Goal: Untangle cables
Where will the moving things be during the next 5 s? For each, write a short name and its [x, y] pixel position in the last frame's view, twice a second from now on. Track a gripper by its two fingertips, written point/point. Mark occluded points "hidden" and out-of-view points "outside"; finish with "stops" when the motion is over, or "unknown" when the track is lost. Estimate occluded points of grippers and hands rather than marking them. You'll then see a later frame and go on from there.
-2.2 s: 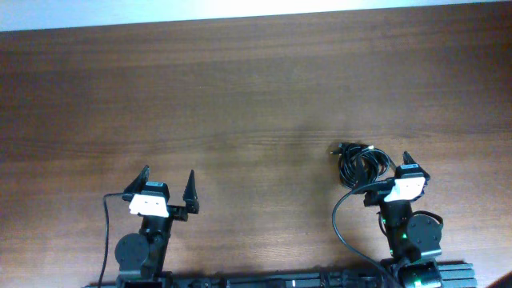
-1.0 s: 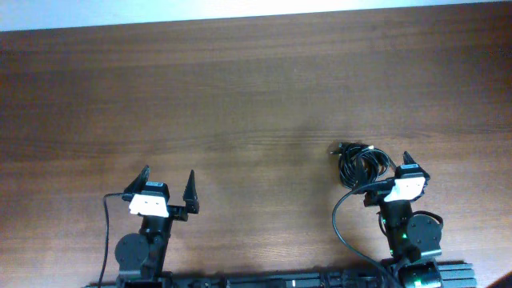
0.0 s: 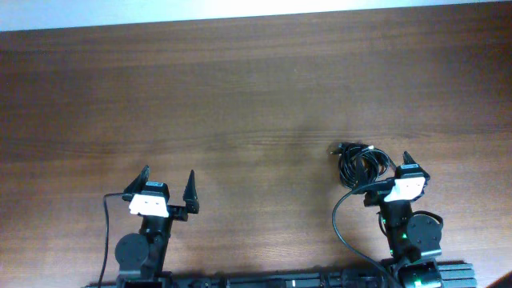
robot's left gripper: [149, 167]/[191, 171] [149, 167]/[191, 171] [149, 167]/[191, 171] [152, 168]/[193, 172] [159, 149]/[199, 156] [173, 136]/[210, 145] [173, 137]/[210, 146] [173, 137]/[210, 146] [172, 132]/[210, 142] [180, 128]/[216, 137] [188, 130]/[222, 138]

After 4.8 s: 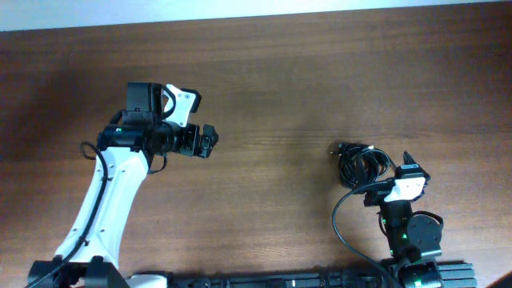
black cable bundle: [361, 165] [361, 165] [360, 165] [360, 165] [359, 166] [356, 163] [350, 152] [353, 153] [348, 152] [312, 134] [300, 131]
robot's left gripper: [183, 130]/[218, 138] [199, 130]/[232, 141] [210, 131]/[242, 144] [212, 131]/[244, 145] [213, 131]/[245, 146] [213, 131]/[245, 146] [213, 131]/[245, 146] [213, 131]/[245, 146] [213, 131]/[245, 146] [239, 139]/[264, 149] [260, 155]/[289, 145]
robot's right gripper: [359, 157]/[401, 153] [357, 158]/[399, 153] [360, 167]/[401, 162] [346, 160]/[381, 167] [371, 173]/[406, 188] [360, 180]/[389, 191] [348, 168]/[375, 180] [358, 160]/[381, 176] [369, 163]/[369, 163] [318, 128]/[318, 128] [316, 123]/[317, 123]

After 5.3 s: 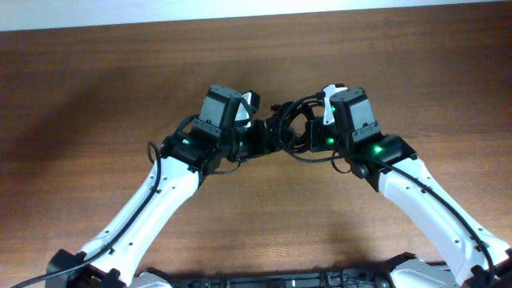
black cable bundle: [293, 129] [289, 128] [286, 127] [286, 122] [287, 116] [290, 112] [291, 114] [288, 117] [292, 127] [282, 125] [279, 122]
robot's left gripper: [267, 145]/[292, 136] [275, 135]/[292, 131] [282, 124]/[288, 123] [264, 120]/[266, 120] [272, 105]/[273, 104] [284, 106]/[285, 105] [291, 113]/[292, 113] [287, 113]/[288, 113] [282, 114]/[283, 112] [284, 120]/[284, 119] [276, 118]/[277, 119]
robot's right gripper: [310, 125]/[310, 125] [303, 125]/[303, 125] [294, 123]/[294, 123] [297, 122]/[319, 122] [288, 128]/[307, 126] [303, 130]/[326, 132] [321, 134]/[347, 139] [312, 129]/[338, 131] [304, 127]/[327, 127] [327, 132]/[356, 137] [300, 136]/[324, 131]

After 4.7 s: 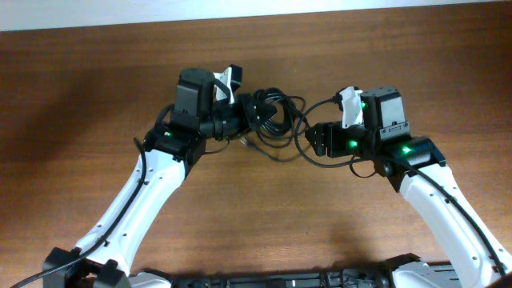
black cable bundle: [274, 119] [282, 127] [291, 141] [293, 130] [281, 130] [296, 149] [294, 149] [255, 120] [284, 134] stops
robot's left gripper: [274, 111]/[275, 110] [279, 128]/[280, 130] [287, 142]/[287, 143] [289, 127]/[289, 128] [276, 123]/[277, 124] [295, 140]/[296, 140] [280, 129]/[281, 128] [244, 106]/[245, 106] [276, 121]/[276, 121] [285, 124]/[286, 125] [274, 113]/[275, 114]
robot's right gripper: [307, 133]/[332, 130] [301, 137]/[324, 130] [300, 148]/[321, 134] [308, 142]/[309, 141] [303, 144]/[321, 133] [310, 138]/[311, 138] [307, 138]/[307, 137] [301, 145]/[316, 134] [300, 146]/[318, 133] [310, 139]/[311, 138] [301, 144]/[323, 130]

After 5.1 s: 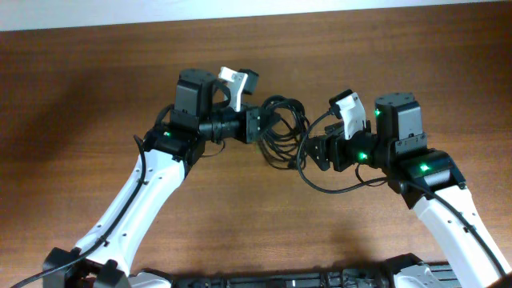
black cable bundle: [284, 132] [286, 140] [272, 133] [284, 130] [282, 126] [280, 122] [282, 116] [292, 126] [296, 134] [300, 147] [304, 159]
robot's left gripper: [278, 117]/[279, 117] [283, 127]/[284, 128] [262, 116]/[264, 116] [285, 125]/[286, 126] [287, 129]/[287, 130] [276, 111]/[277, 111] [272, 100]/[273, 101] [287, 123]/[288, 125] [280, 127]/[281, 128] [266, 136]/[266, 138] [287, 160]/[287, 162]
robot's right gripper: [302, 143]/[324, 130] [312, 138]/[312, 137] [312, 138]/[320, 134] [305, 142]/[329, 131] [306, 143]/[330, 131] [311, 138]/[340, 129] [312, 136]/[344, 129] [314, 132]/[346, 130] [325, 138]/[359, 138] [325, 126]/[362, 121] [328, 131]/[341, 119]

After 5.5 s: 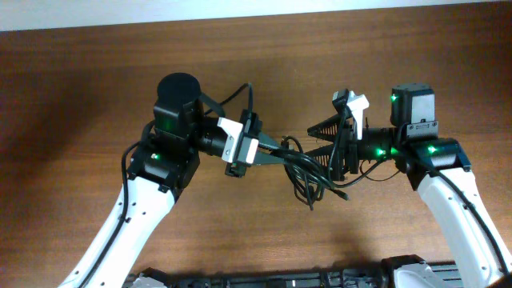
black cable bundle: [308, 172] [322, 190] [336, 208] [334, 198] [329, 181] [323, 164] [314, 168] [309, 171] [318, 166] [328, 161] [335, 158]
robot's left gripper: [299, 160]/[298, 162] [315, 178]/[314, 180] [326, 194]/[325, 196] [336, 211]/[335, 213] [336, 210]/[335, 212] [321, 144]/[322, 146] [296, 135]/[297, 136] [309, 150]/[309, 152] [313, 147]/[313, 149] [308, 128]/[321, 171] [276, 133]/[309, 140]
robot's right gripper: [299, 157]/[307, 132] [291, 158]/[295, 126] [288, 136]/[296, 109] [283, 122]/[300, 113] [316, 125]/[341, 127] [326, 129]/[355, 123] [337, 145]/[370, 131] [327, 168]/[348, 142] [333, 160]/[340, 151] [338, 149]/[339, 149] [346, 140]/[347, 140]

